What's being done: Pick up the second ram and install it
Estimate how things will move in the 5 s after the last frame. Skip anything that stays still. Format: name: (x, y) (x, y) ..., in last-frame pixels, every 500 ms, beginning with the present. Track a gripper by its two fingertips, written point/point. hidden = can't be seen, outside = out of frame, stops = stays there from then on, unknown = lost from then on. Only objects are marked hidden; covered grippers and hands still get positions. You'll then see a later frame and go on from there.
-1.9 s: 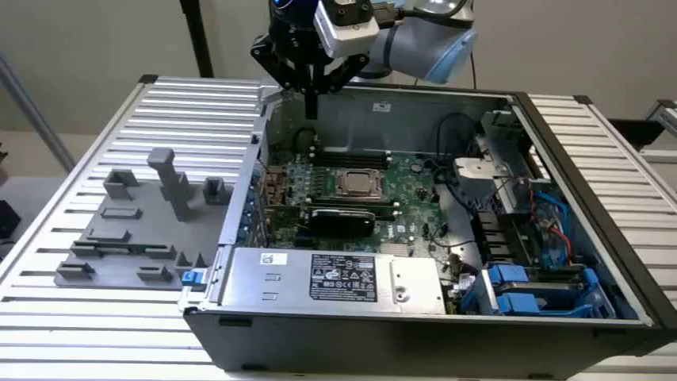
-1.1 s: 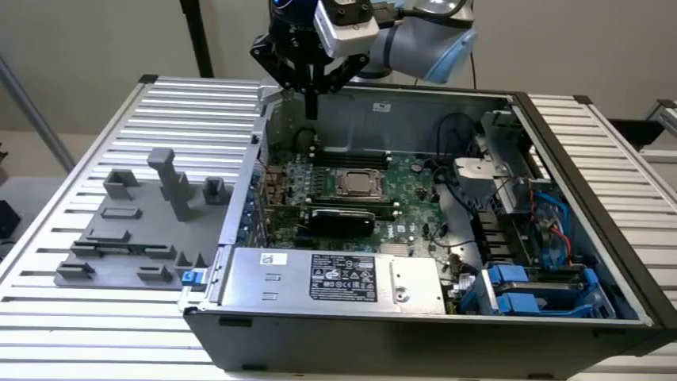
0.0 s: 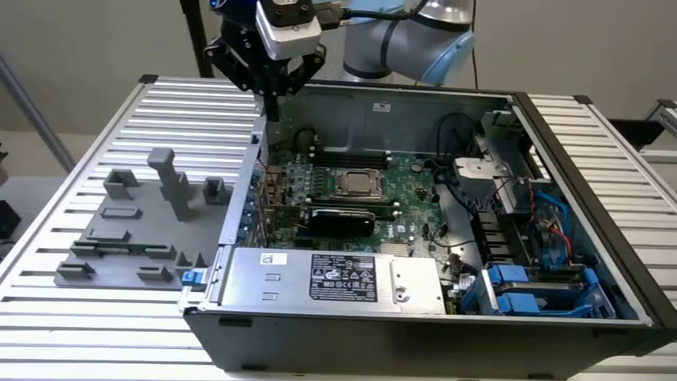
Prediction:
gripper: (277, 119)/(277, 119) (259, 120)/(259, 120) (239, 122)/(239, 122) (220, 124)/(220, 124) (199, 127)/(199, 127) (179, 131)/(179, 131) (160, 135)/(160, 135) (141, 141)/(141, 141) (124, 148)/(124, 148) (107, 154)/(107, 154) (91, 160)/(91, 160)

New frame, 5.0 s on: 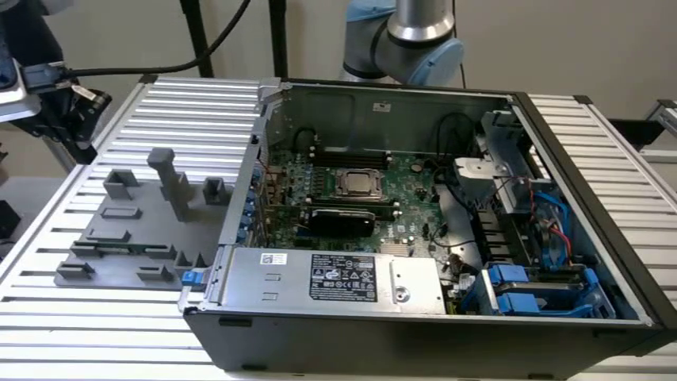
gripper: (91, 160)/(91, 160) (89, 164)/(89, 164) (89, 164)/(89, 164) (89, 164)/(89, 164) (90, 165)/(90, 165) (90, 166)/(90, 166) (90, 167)/(90, 167) (91, 169)/(91, 169) (91, 170)/(91, 170) stops

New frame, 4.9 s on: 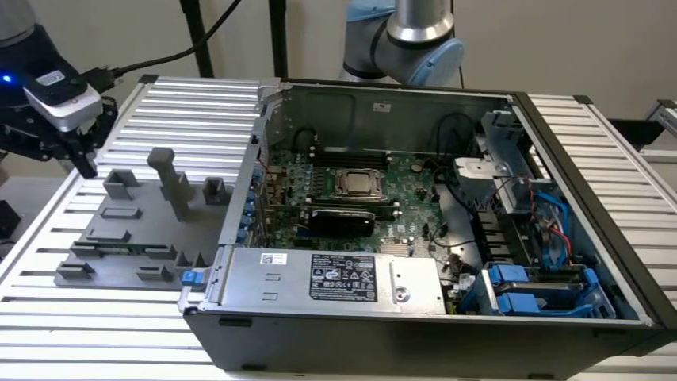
gripper: (92, 174)/(92, 174) (93, 176)/(93, 176) (93, 177)/(93, 177) (93, 179)/(93, 179) (93, 180)/(93, 180) (93, 182)/(93, 182) (93, 184)/(93, 184) (94, 186)/(94, 186) (95, 187)/(95, 187) stops

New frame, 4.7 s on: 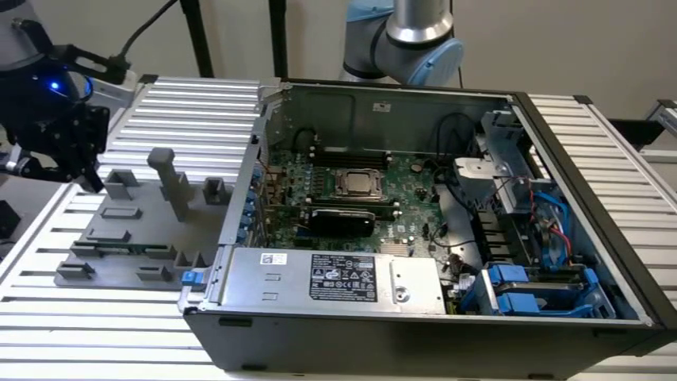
gripper: (96, 190)/(96, 190) (98, 193)/(98, 193) (100, 196)/(100, 196) (102, 199)/(102, 199) (104, 203)/(104, 203) (114, 181)/(83, 230) (116, 187)/(86, 236) (119, 191)/(89, 240) (121, 195)/(93, 244) (124, 200)/(96, 248) (126, 204)/(99, 252)

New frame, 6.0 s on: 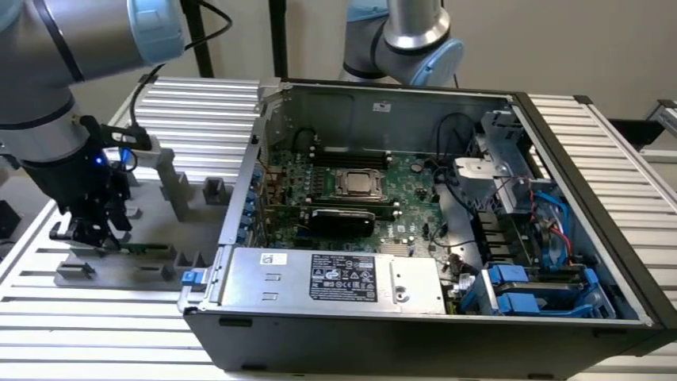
gripper: (130, 213)/(104, 261) (132, 216)/(105, 264) (132, 218)/(106, 267) (133, 219)/(107, 267) (133, 220)/(107, 268) (134, 220)/(108, 268) (135, 220)/(110, 268) (137, 220)/(112, 269) (138, 220)/(113, 269) (129, 249)/(129, 249) (129, 249)/(129, 249)

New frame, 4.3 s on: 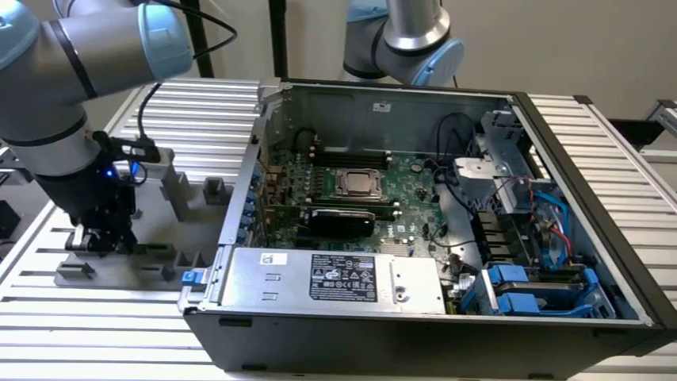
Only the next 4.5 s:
green RAM module: (123, 248) (123, 247) (123, 247) (123, 247) (120, 243) (116, 236) (111, 227) (105, 217) (100, 206) (100, 195)
gripper: (129, 248)/(129, 248) (129, 249)/(129, 249) (129, 249)/(129, 249) (128, 248)/(128, 248) (126, 245)/(126, 245) (122, 238)/(122, 238) (115, 229)/(115, 229) (109, 219)/(109, 219) (104, 208)/(104, 208) (105, 197)/(105, 197)

